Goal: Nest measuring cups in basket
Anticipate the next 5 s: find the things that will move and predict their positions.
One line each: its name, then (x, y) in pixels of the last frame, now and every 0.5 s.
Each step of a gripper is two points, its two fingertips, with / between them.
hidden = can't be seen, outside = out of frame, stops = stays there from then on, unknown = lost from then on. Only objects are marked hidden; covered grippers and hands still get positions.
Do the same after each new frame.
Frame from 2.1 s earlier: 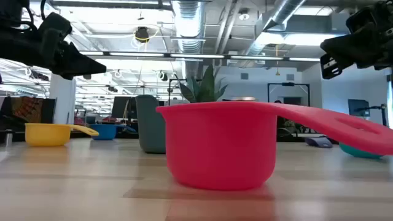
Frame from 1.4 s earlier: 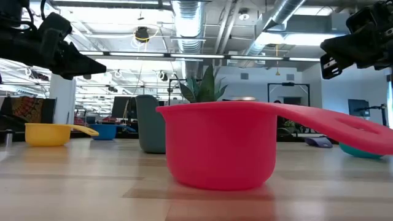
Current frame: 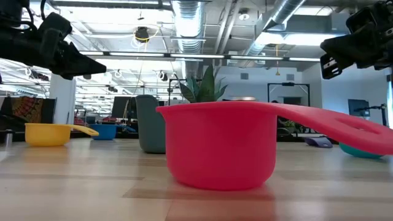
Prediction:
robot's left gripper: (107, 67)/(107, 67) (107, 67)/(107, 67) (107, 68)/(107, 68) (107, 67)/(107, 67) (108, 66)/(108, 65) (108, 65)/(108, 64) (111, 74)/(112, 73) (103, 88)/(108, 87) (105, 94)/(108, 94) (102, 67)/(100, 59) (79, 75)/(78, 69)
robot's right gripper: (325, 47)/(321, 49) (325, 47)/(321, 49) (325, 47)/(321, 49) (318, 36)/(315, 39) (302, 48)/(302, 50) (302, 49)/(301, 53) (302, 45)/(302, 48) (305, 54)/(307, 58) (305, 70)/(308, 72) (298, 59)/(301, 62) (285, 68)/(289, 76)

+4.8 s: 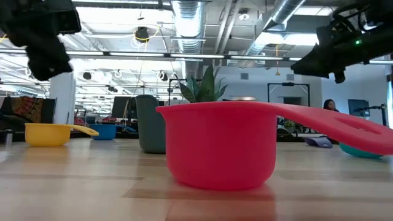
red measuring cup: (242, 140) (242, 140) (242, 140) (242, 140) (235, 140) (224, 139) (201, 134) (99, 98) hidden hidden hidden
robot's left gripper: (73, 69)/(70, 60) (120, 65)/(119, 56) (172, 64)/(176, 52) (209, 83)/(219, 73) (176, 97)/(198, 77) (176, 115)/(199, 98) (155, 149)/(167, 145) (114, 125)/(114, 125) outside outside outside
robot's right gripper: (290, 69)/(294, 74) (282, 70)/(286, 80) (283, 82)/(289, 91) (283, 89)/(289, 98) (282, 89)/(288, 97) stops

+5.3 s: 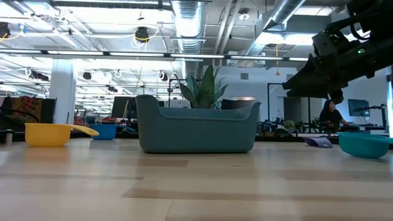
robot's left gripper: outside outside outside outside outside outside outside outside outside outside (121, 74)/(121, 74)

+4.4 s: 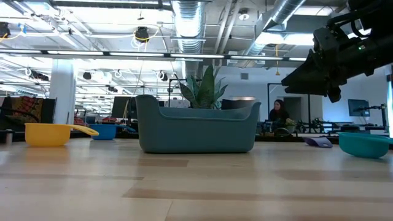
blue measuring cup: (106, 131) (106, 131) (106, 131) (106, 131) (106, 131) (107, 131) (98, 115) (79, 72) (1, 43) hidden hidden
robot's left gripper: outside (106, 69)/(107, 69) (121, 86)/(126, 88) (103, 111)/(115, 114) (95, 119)/(106, 122) (97, 131)/(98, 131) (93, 111)/(93, 111) (88, 77)/(88, 77) outside outside outside
robot's right gripper: (281, 82)/(285, 91) (280, 83)/(284, 92) (281, 87)/(285, 95) (280, 89)/(285, 97) (281, 90)/(286, 97) (284, 91)/(288, 98) (279, 79)/(282, 86) (277, 67)/(279, 74) (279, 61)/(280, 68) (276, 56)/(278, 64) (275, 52)/(276, 60)

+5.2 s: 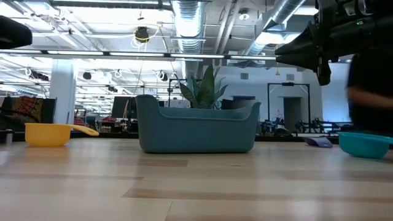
yellow measuring cup: (52, 134) (52, 134) (52, 134) (52, 134) (52, 134) (52, 134) (56, 133) (38, 76) hidden hidden hidden
robot's left gripper: outside (61, 78)/(60, 78) (72, 97)/(72, 98) (78, 98)/(79, 101) (59, 119)/(61, 121) (50, 130)/(51, 131) (57, 125)/(57, 126) (56, 77)/(56, 76) outside outside outside
robot's right gripper: (275, 52)/(276, 60) (275, 52)/(276, 60) (277, 55)/(278, 63) (274, 56)/(275, 63) (269, 44)/(269, 55) (263, 49)/(264, 65) (264, 51)/(264, 60) (264, 56)/(265, 62) (262, 59)/(263, 64) (255, 55)/(256, 61) (252, 48)/(253, 54)

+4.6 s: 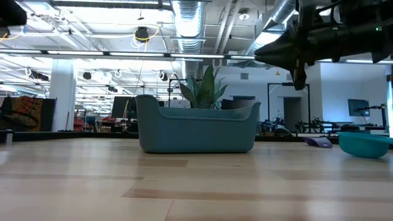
robot's right gripper: (254, 53)/(255, 59) (253, 47)/(253, 53) (252, 47)/(253, 53) (253, 46)/(253, 52) (253, 46)/(253, 52) (253, 40)/(253, 46) (250, 32)/(250, 39) (251, 46)/(252, 53) (252, 39)/(252, 46) (250, 33)/(250, 40) (277, 74)/(278, 78)

